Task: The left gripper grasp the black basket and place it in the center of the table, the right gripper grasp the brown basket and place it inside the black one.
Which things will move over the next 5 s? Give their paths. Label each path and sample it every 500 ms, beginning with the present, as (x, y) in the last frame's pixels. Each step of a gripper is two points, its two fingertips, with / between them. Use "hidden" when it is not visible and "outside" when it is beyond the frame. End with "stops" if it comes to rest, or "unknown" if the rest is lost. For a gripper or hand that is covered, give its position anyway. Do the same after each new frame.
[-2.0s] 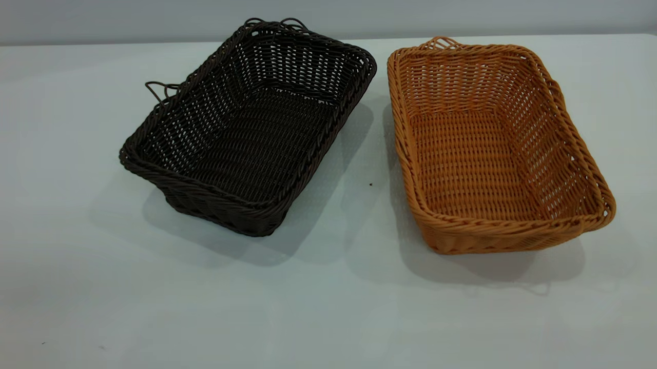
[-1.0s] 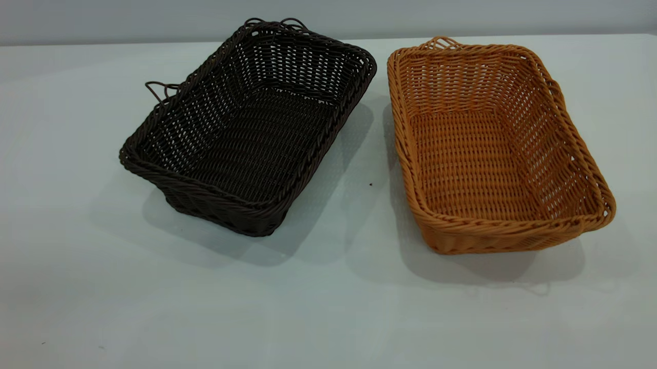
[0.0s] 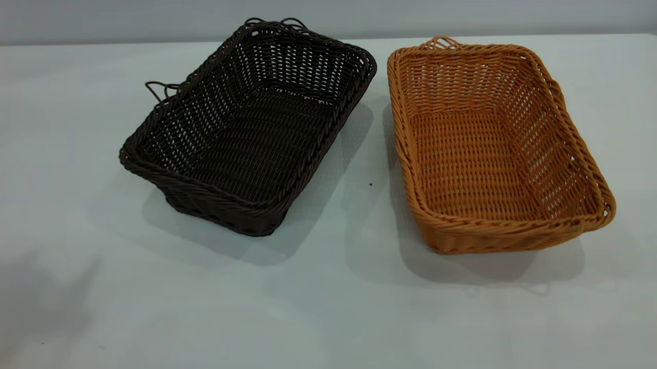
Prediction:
black wicker basket: (249, 129) (249, 129) (249, 129) (248, 129) (220, 121) (186, 65) (174, 64) (261, 128) (330, 177) (327, 187) (328, 187)
brown wicker basket: (493, 148) (493, 148) (493, 148) (493, 148) (493, 148) (493, 148) (451, 125) (517, 58) (563, 7) (528, 28) (428, 94)
left gripper: outside outside (199, 42)/(154, 37) (241, 106)/(206, 96) (227, 91)/(218, 82) (192, 20)/(186, 11) outside outside (356, 135)/(351, 122) (343, 68)/(308, 54) outside
right gripper: outside outside outside outside (558, 154)/(622, 222) (505, 191)/(543, 254) (516, 180)/(535, 194) (582, 99)/(597, 111) (627, 38)/(640, 49) (617, 51)/(633, 61) (567, 101)/(593, 102)

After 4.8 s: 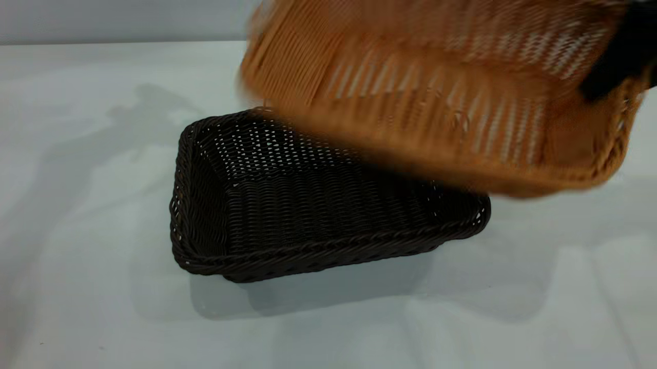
black wicker basket: (327, 187) (329, 188) (331, 186) (332, 175) (334, 166) stops
brown wicker basket: (445, 82) (392, 121) (351, 149) (348, 142) (346, 137) stops
right gripper: (585, 98)/(611, 103) (529, 105)/(554, 101) (483, 112)/(511, 102) (475, 118)/(509, 107) (471, 109)/(514, 98) (484, 49)/(545, 45) (494, 3)/(568, 5) outside outside outside outside

